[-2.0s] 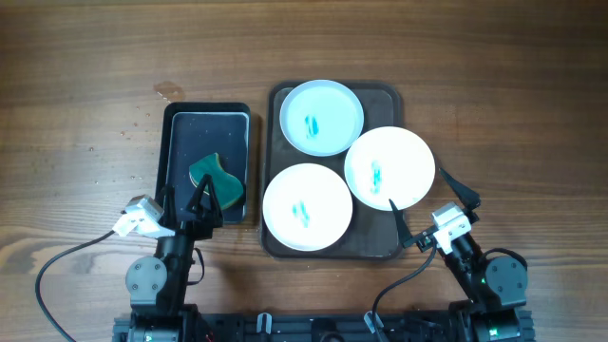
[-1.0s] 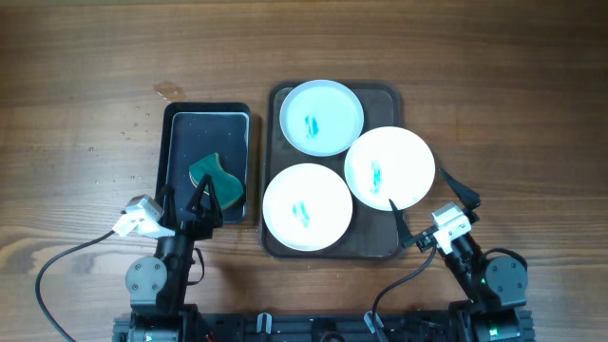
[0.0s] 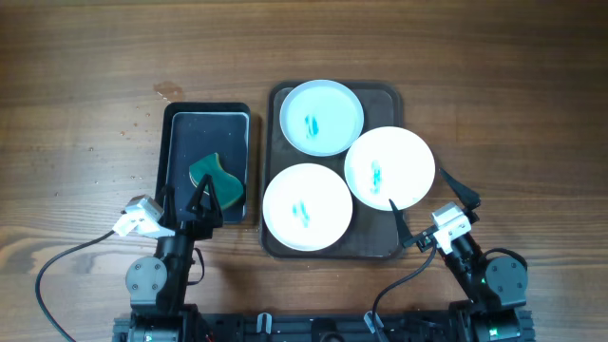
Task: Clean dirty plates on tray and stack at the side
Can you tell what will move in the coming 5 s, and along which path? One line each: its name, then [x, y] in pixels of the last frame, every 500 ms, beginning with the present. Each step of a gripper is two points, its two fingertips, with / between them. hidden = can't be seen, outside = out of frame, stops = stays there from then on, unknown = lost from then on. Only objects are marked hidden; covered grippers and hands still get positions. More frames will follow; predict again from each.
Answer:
green and yellow sponge: [216, 181] [216, 181] [216, 181] [216, 181] [216, 181] [216, 182] [217, 185] [214, 191] [212, 197] stops
robot's left gripper: [170, 185]/[205, 176] [170, 185]/[205, 176] [170, 185]/[205, 176] [172, 180]/[208, 175] [163, 173]/[203, 153] [175, 191]/[216, 162] [182, 194]/[225, 169] [196, 197]/[228, 179] [219, 191]/[220, 190] [195, 184]/[215, 174] [200, 179]/[213, 173]
robot's right gripper: [391, 199]/[438, 170] [391, 199]/[438, 170] [391, 199]/[438, 170] [391, 198]/[439, 168] [387, 175]/[429, 143] [362, 186]/[384, 183] [346, 212]/[355, 211] [352, 196]/[353, 196] stops

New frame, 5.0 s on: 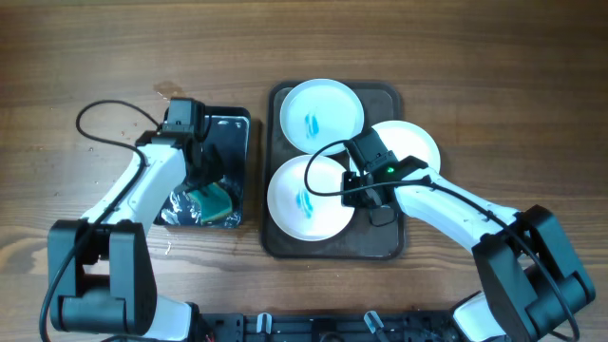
green and yellow sponge: [210, 199] [214, 203] [214, 203] [215, 202] [229, 188] [303, 179] [316, 198] [318, 198] [324, 192] [332, 185] [334, 200]
white plate: [311, 198] [311, 198] [311, 198] [311, 198] [314, 196] [317, 190] stops
pale blue plate: [321, 117] [321, 117] [321, 117] [321, 117] [322, 115] [325, 107] stops
robot's left gripper: [200, 179]/[213, 173] [208, 205]/[220, 198] [202, 196]/[216, 190] [210, 197]/[210, 197] [215, 177]/[215, 177] [309, 179]/[309, 179] [309, 193]/[324, 191] [319, 194]/[319, 194] [289, 182]/[289, 182] [336, 183]/[336, 183] [333, 199]/[333, 199]

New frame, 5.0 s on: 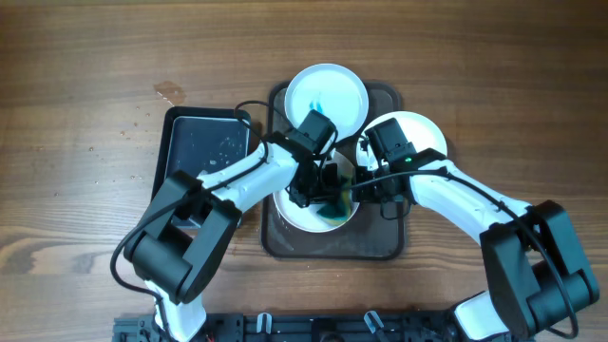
green and yellow sponge: [334, 200] [295, 186] [230, 166] [195, 190] stops
white plate: [316, 190] [314, 188] [314, 191] [318, 192] [303, 171] [237, 146] [228, 137] [218, 128] [217, 124] [225, 123] [297, 108]
robot's left gripper: [333, 199]/[333, 199] [279, 185]/[279, 185] [234, 152]/[235, 152] [190, 182]/[197, 179] [136, 163]/[172, 134] [106, 167]/[140, 127] stops
robot's right gripper: [358, 191]/[358, 191] [355, 192]/[355, 192] [356, 193]/[358, 194] [363, 196]/[363, 196] [353, 151]/[353, 151] [264, 119]/[265, 119] [247, 114]/[247, 113] [239, 117]/[239, 116] [238, 114]/[238, 114] [238, 114]/[238, 114] [309, 87]/[309, 87]

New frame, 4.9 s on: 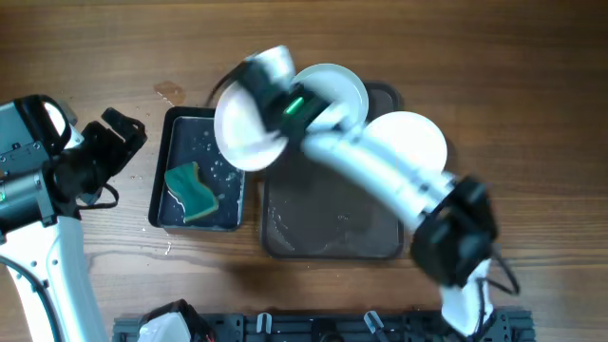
green and yellow sponge: [191, 192] [191, 192] [191, 192] [191, 192] [191, 192] [191, 192] [193, 194] [198, 199] [198, 199] [199, 203] [223, 172]
white plate: [253, 124] [472, 45] [478, 141] [477, 161] stops
white plate: [401, 153] [401, 153] [395, 154] [393, 154] [392, 161] [358, 181] [334, 195] stops
robot's left gripper: [106, 167]/[140, 127] [107, 167]/[141, 127] [107, 167]/[141, 127] [107, 167]/[141, 127] [107, 167]/[141, 127] [107, 167]/[141, 127] [141, 173]/[180, 140] [194, 207]/[206, 199] [191, 198]/[209, 187] [196, 195]/[196, 195] [209, 162]/[209, 162]
robot's right gripper: [286, 100]/[287, 100] [528, 68]/[529, 68] [509, 187]/[511, 191] [449, 138]/[469, 144] [432, 164]/[432, 165] [390, 189]/[390, 189] [372, 187]/[383, 189] [377, 173]/[388, 174] [377, 174]/[388, 175] [380, 180]/[392, 182] [374, 184]/[384, 185]

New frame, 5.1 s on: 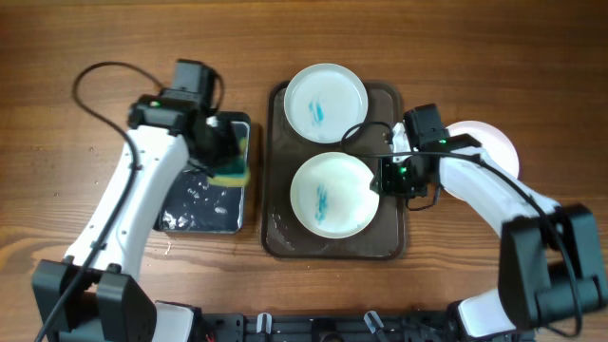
green and yellow sponge: [229, 164] [275, 188] [275, 189] [297, 191] [323, 193] [317, 195] [302, 189] [320, 177] [334, 181] [331, 185] [271, 167]
white plate: [334, 195] [334, 186] [334, 185] [335, 185] [335, 185] [328, 185] [324, 184] [335, 177] stops
robot's left gripper: [228, 156]/[228, 156] [319, 175]/[319, 175] [260, 174]/[282, 170] [273, 185]/[274, 185] [334, 177]/[334, 177] [310, 191]/[310, 191] [293, 184]/[293, 184] [317, 170]/[317, 170] [359, 179]/[359, 179] [326, 185]/[326, 185] [289, 171]/[289, 171]
robot's right gripper: [372, 187]/[382, 188] [373, 189]/[374, 189] stops

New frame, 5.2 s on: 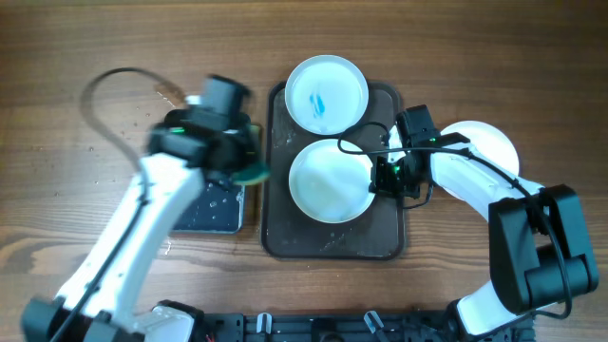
green and yellow sponge: [247, 160] [199, 205] [186, 201] stops
white plate: [332, 181] [338, 186] [278, 158] [215, 137] [217, 126] [220, 126] [279, 113] [433, 85] [466, 100] [470, 127] [473, 154]
robot's left gripper: [250, 155]/[250, 155] [188, 193]/[202, 184] [142, 149]/[187, 120] [91, 177]/[138, 136] [83, 179]/[131, 137] stops
robot's right gripper: [373, 190]/[373, 190] [380, 194]/[380, 194] [325, 146]/[325, 146] [258, 118]/[259, 118] [246, 118]/[247, 118] [246, 118]/[247, 118] [270, 114]/[270, 114] [485, 73]/[486, 73] [501, 176]/[515, 191] [375, 112]/[401, 110] [358, 96]/[375, 95]

